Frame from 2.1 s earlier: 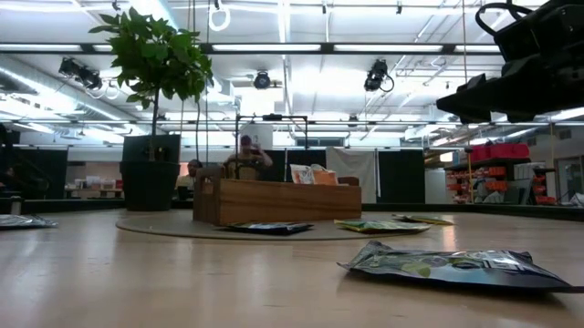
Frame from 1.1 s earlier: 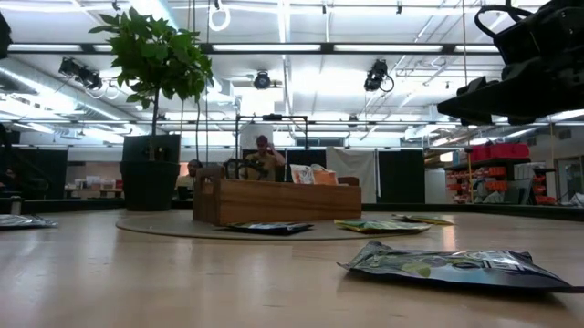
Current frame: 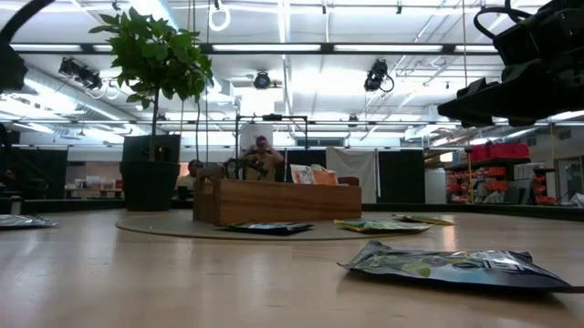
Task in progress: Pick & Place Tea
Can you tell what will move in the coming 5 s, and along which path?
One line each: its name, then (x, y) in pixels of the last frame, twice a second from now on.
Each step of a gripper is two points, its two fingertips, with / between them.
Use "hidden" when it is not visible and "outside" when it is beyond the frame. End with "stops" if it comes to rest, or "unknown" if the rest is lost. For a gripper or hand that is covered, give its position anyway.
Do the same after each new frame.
orange tea packet: hidden (27, 240) (47, 235) (47, 235) (47, 235) (47, 235) (54, 233) (71, 228) (87, 223) (121, 200) (173, 168)
robot's left gripper: outside (20, 255)/(19, 256) outside outside outside outside outside outside outside (58, 177)/(58, 177) (184, 102)/(184, 102)
robot's right gripper: (456, 104)/(438, 109) (456, 104)/(438, 109) (457, 108)/(439, 113) (457, 108)/(439, 113) (457, 109)/(439, 114) (457, 109)/(439, 114) (458, 111)/(440, 115) (458, 110)/(440, 115) (458, 110)/(440, 115) (458, 110)/(440, 115) (460, 92)/(440, 99)

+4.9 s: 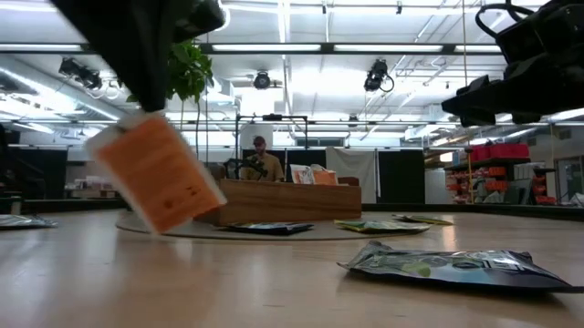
orange tea packet: (156, 172) (239, 153) (292, 143) (301, 146) (314, 144) (327, 139) (339, 135) (350, 120) (357, 103) (350, 108) (321, 156)
robot's left gripper: (158, 108)/(158, 108) (257, 85)/(257, 85) (302, 86)/(302, 86) (308, 94)/(308, 94) (319, 93)/(319, 93) (327, 90)/(327, 90) (366, 46)/(365, 45) (422, 17)/(421, 17) (346, 18)/(345, 17) (266, 47)/(265, 47) (229, 45)/(228, 44)
robot's right gripper: (463, 99)/(442, 105) (446, 70)/(424, 77) (385, 92)/(367, 93) (340, 95)/(325, 95) (331, 106)/(318, 106) (326, 118)/(321, 118) (339, 133)/(339, 133) (361, 100)/(361, 100) (360, 87)/(360, 87) (354, 95)/(354, 95) (323, 140)/(323, 140)

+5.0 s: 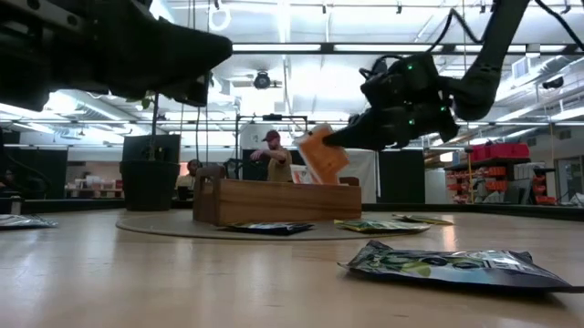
orange tea packet: (321, 156) (322, 161) (317, 162) (320, 178) (325, 185) stops
robot's left gripper: (229, 45)/(228, 44) (224, 36)/(223, 35) (225, 37)/(224, 36) (225, 37)/(223, 36) (225, 49)/(224, 48) (247, 57)/(246, 56) (247, 55)/(246, 54) (240, 57)/(239, 56) (238, 76)/(236, 75) (239, 139)/(238, 138) (161, 174)/(160, 174)
robot's right gripper: (323, 140)/(323, 140) (325, 149)/(325, 149) (318, 150)/(318, 150) (320, 157)/(318, 157) (322, 152)/(317, 153) (343, 103)/(338, 105) (408, 57)/(401, 60) (428, 71)/(419, 73) (444, 66)/(434, 69) (446, 77)/(436, 80) (449, 90)/(439, 93)

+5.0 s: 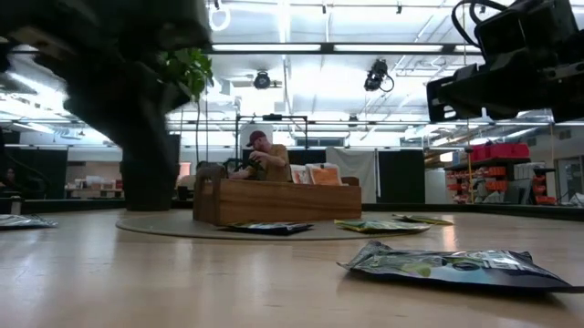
black tea packet: (20, 221) (20, 221) (20, 221) (19, 221) (22, 220) (25, 220) (20, 223) (19, 223) (19, 223) (36, 222) (57, 221)
robot's left gripper: (161, 174)/(160, 174) (35, 163)/(34, 163) (6, 182)/outside outside outside outside (8, 193)/(5, 194) (10, 187)/outside outside outside (26, 221)/(25, 221)

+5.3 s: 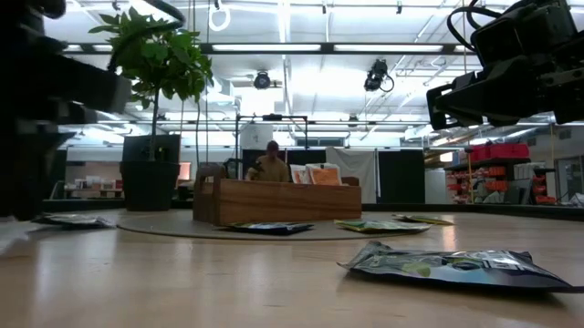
black tea packet: (69, 220) (82, 204) (96, 211) (92, 231) (92, 231) (93, 233) (100, 232) (109, 230) (151, 169) (262, 107) (316, 83)
robot's left gripper: (17, 218)/(16, 218) (55, 170)/(55, 170) (81, 131)/(81, 131) (102, 108)/(97, 107) (106, 172)/(62, 172) (103, 212)/(59, 217) (97, 245)/(61, 259) (88, 261)/(87, 261) (148, 160)/(148, 160) (264, 101)/(264, 101) (321, 71)/(321, 71)
robot's right gripper: (447, 101)/(437, 103) (447, 101)/(437, 103) (438, 88)/(427, 90) (440, 102)/(419, 106) (436, 106)/(417, 110) (433, 109)/(416, 112) (433, 110)/(416, 113) (433, 111)/(417, 115) (438, 110)/(420, 112) (433, 69)/(413, 68) (436, 49)/(402, 44)

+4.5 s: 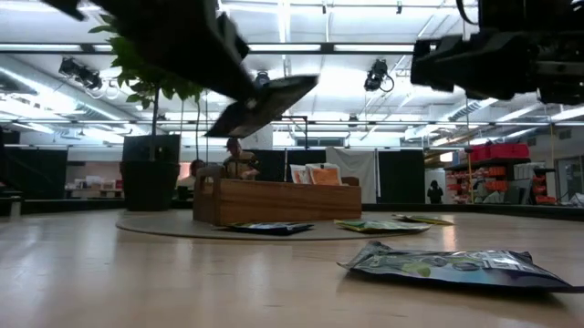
black tea packet: (262, 107) (316, 83) (323, 84) (330, 86) (328, 89) (334, 103) (332, 100) (329, 98) (317, 97) (293, 136) (290, 155)
robot's left gripper: (264, 101)/(264, 101) (321, 71)/(321, 71) (338, 70)/(338, 70) (335, 75)/(335, 75) (333, 78)/(333, 78) (329, 73)/(323, 64) (331, 58)/(326, 51) (279, 52)/(278, 51) (222, 74)/(222, 74) stops
robot's right gripper: (433, 69)/(413, 68) (436, 49)/(402, 44) (402, 38)/(370, 33) (366, 60)/(340, 55) (362, 69)/(350, 67) (362, 82)/(362, 82) (379, 85)/(379, 85) (373, 81)/(373, 81) (336, 80)/(336, 80) (305, 116)/(305, 116) (302, 135)/(302, 135)

